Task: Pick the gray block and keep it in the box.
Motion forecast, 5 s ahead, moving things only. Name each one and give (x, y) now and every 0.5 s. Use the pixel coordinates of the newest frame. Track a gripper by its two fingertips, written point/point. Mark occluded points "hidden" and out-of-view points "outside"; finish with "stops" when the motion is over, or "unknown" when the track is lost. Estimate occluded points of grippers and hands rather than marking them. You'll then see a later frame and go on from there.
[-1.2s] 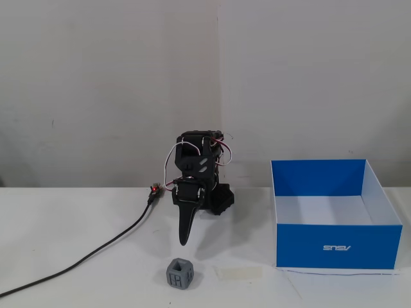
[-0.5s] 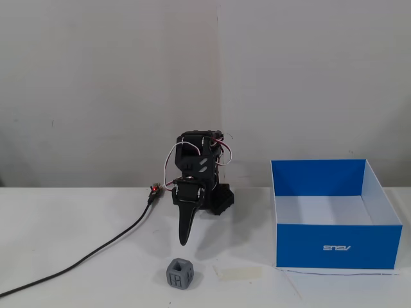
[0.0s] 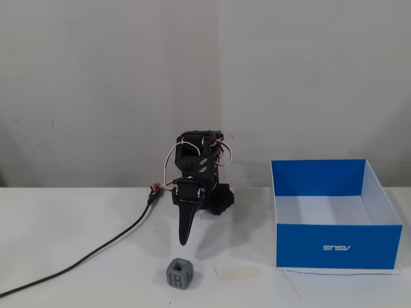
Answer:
gray block: (180, 273) (180, 273) (180, 273) (180, 273) (180, 273) (180, 273) (180, 273) (180, 273) (180, 273) (178, 273) (188, 257)
gripper: (186, 245)/(186, 245) (186, 245)/(186, 245) (187, 246)/(187, 246) (186, 245)/(186, 245) (186, 243)/(186, 243) (189, 241)/(189, 241) (188, 245)/(179, 251) (192, 255)/(177, 268) (192, 272)/(177, 287) (186, 275)/(177, 283) (191, 264)/(183, 271)

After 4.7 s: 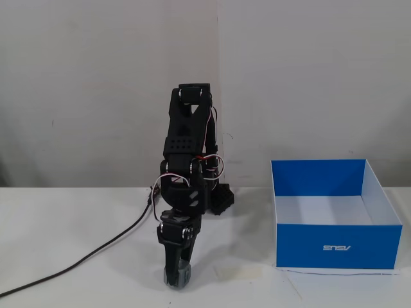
gray block: (177, 273) (195, 246) (272, 203) (314, 167) (318, 211) (317, 224) stops
gripper: (185, 275)/(176, 283) (203, 249)/(198, 255) (271, 211)/(279, 213) (313, 167)/(328, 165) (312, 176)/(329, 174) (268, 193)/(268, 193) (194, 225)/(194, 225) (182, 242)/(182, 242) (184, 245)/(184, 245) stops

